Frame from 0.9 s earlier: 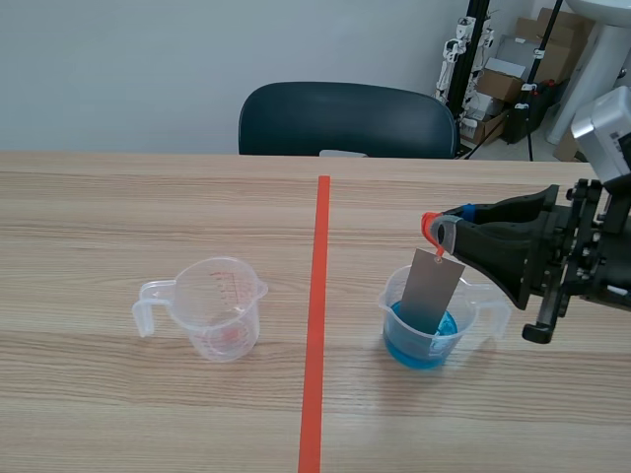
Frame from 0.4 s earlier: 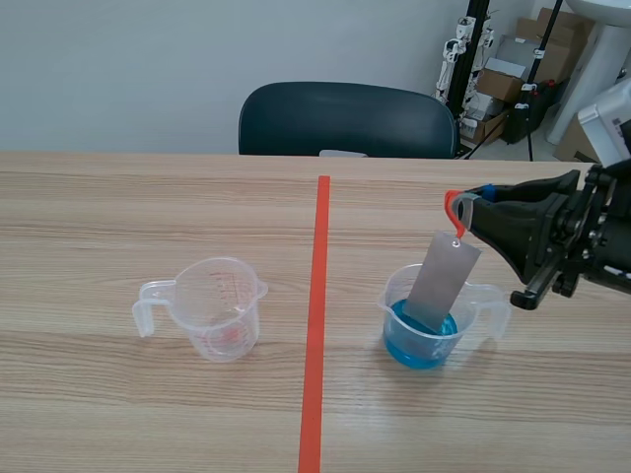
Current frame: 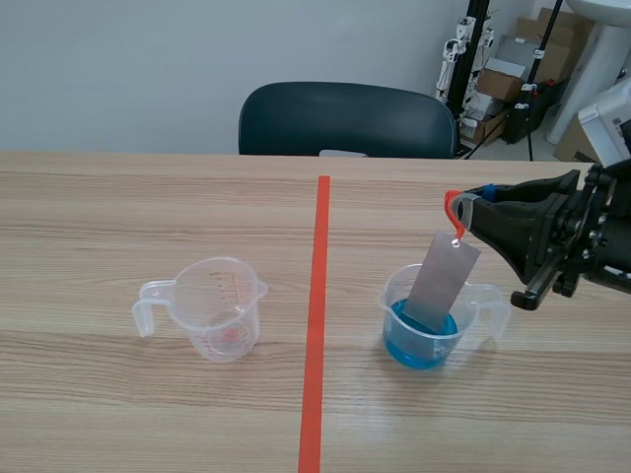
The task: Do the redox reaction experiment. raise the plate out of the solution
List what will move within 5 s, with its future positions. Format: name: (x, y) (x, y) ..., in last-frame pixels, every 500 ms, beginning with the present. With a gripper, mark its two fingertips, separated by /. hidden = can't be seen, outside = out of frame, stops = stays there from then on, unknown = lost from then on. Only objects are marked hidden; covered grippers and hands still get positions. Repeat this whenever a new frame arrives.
metal plate with red clip: (439, 285) (439, 285) (443, 282) (453, 274) (458, 264) (459, 248) (466, 223) (482, 196) (490, 169) (490, 152) (492, 150)
robot's left gripper: outside outside outside outside (10, 429)/outside (169, 369)/(169, 369) (238, 326)/(238, 326) (267, 299)/(267, 299) (297, 279)/(297, 279) (329, 255)/(329, 255) (339, 256)/(339, 256)
robot's right gripper: (464, 203)/(465, 202) (464, 203)/(465, 202) (465, 201)/(466, 200) (486, 186)/(487, 185) (482, 165)/(483, 164) (485, 149)/(486, 148) (498, 113)/(498, 112) (528, 68)/(529, 66) (545, 19)/(545, 18) outside outside

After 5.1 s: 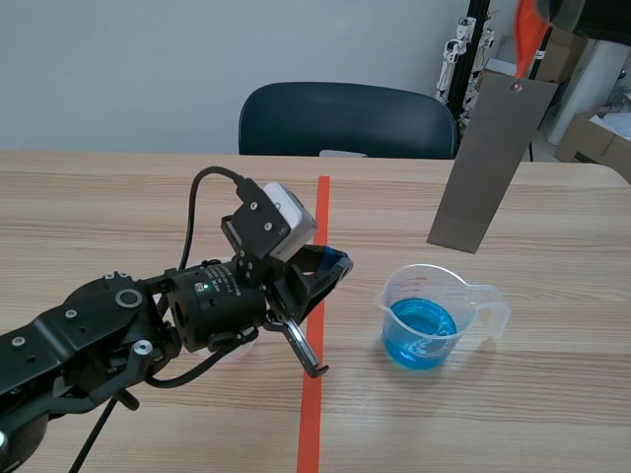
robot's left gripper: (339, 254)/(339, 254) (375, 231)/(375, 231) (389, 232)/(389, 232) (385, 247)/(385, 247) stops

